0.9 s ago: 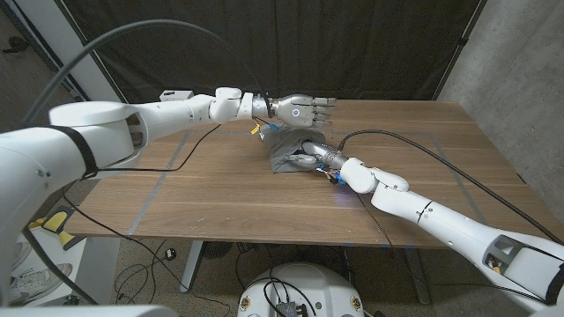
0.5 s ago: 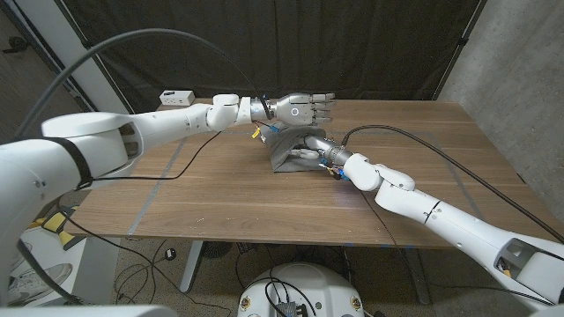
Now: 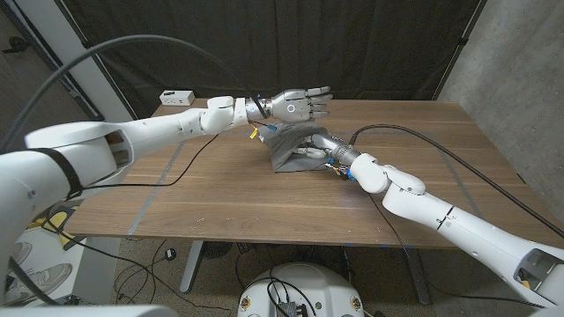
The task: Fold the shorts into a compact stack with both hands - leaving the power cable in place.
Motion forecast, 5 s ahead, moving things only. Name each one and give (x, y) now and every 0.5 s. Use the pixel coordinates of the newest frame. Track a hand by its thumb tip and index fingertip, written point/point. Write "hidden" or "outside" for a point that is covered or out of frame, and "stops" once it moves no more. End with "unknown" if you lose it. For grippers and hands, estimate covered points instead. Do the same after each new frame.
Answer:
left robot hand: (314, 120)/(330, 113) (309, 113)/(324, 104) (304, 105)/(317, 95) (296, 98)/(307, 85) (289, 90)/(297, 74) (282, 84)/(287, 66) (275, 78)/(277, 59) (266, 77)/(265, 59) (258, 75)/(253, 59) (252, 75)/(245, 62) (249, 78)/(243, 69)
right robot hand: (293, 151)/(298, 141) (301, 148)/(304, 140) (308, 144)/(310, 137) (313, 137)/(314, 129) (319, 130)/(317, 121) (321, 123)/(320, 115) (322, 116)/(323, 109) (324, 113)/(325, 106) (327, 110)/(327, 104) (330, 108)/(330, 102) (332, 106)/(332, 100)

